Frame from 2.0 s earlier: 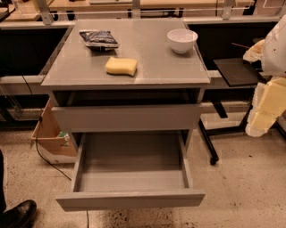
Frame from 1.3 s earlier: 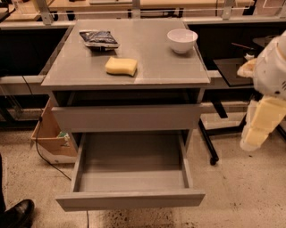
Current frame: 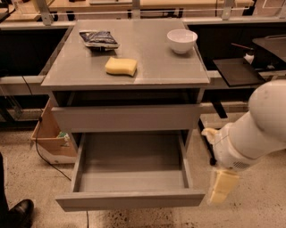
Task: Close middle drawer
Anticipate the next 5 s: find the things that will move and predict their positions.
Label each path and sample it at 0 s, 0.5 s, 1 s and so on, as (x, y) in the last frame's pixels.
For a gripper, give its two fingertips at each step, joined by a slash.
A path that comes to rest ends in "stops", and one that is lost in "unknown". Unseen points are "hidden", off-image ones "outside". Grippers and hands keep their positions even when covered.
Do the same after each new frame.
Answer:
gray drawer: (131, 171) (131, 171) (131, 171) (131, 171) (131, 171) (131, 171) (131, 171) (131, 167) (131, 162) (131, 156) (130, 155)
robot gripper: (203, 132)/(214, 202) (191, 141)/(197, 206) (177, 149)/(181, 209) (168, 155)/(170, 211) (162, 160)/(161, 211) (158, 162)/(154, 209) (156, 160)/(152, 201) (153, 165)/(152, 194) (152, 165)/(151, 185) (152, 165)/(151, 177) (153, 163)/(151, 176)

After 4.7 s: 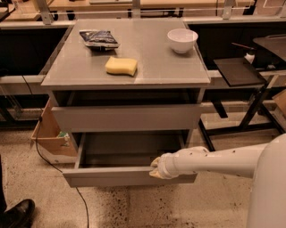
gray drawer: (130, 155) (130, 155) (130, 155) (130, 155) (130, 155) (130, 154) (130, 151) (130, 149) (130, 147) (130, 145) (130, 142)
robot gripper: (151, 165)/(151, 174) (153, 162)/(152, 177) (155, 160)/(153, 180) (156, 166)/(154, 180) (154, 177)/(153, 182) (152, 180)/(151, 184) (152, 175)/(151, 179) (151, 169)/(151, 173) (151, 165)/(151, 169) (152, 164)/(152, 168) (153, 160)/(152, 164)

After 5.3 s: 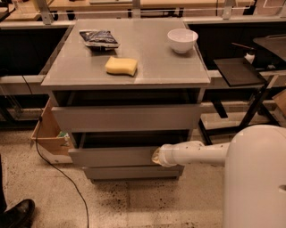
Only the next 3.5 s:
robot gripper: (153, 156)/(153, 160) (154, 153)/(154, 157) (154, 151)/(154, 155) (155, 150)/(154, 154) (155, 148)/(154, 152) (164, 150)/(163, 154) (177, 150)/(176, 154) (187, 145)/(186, 149)

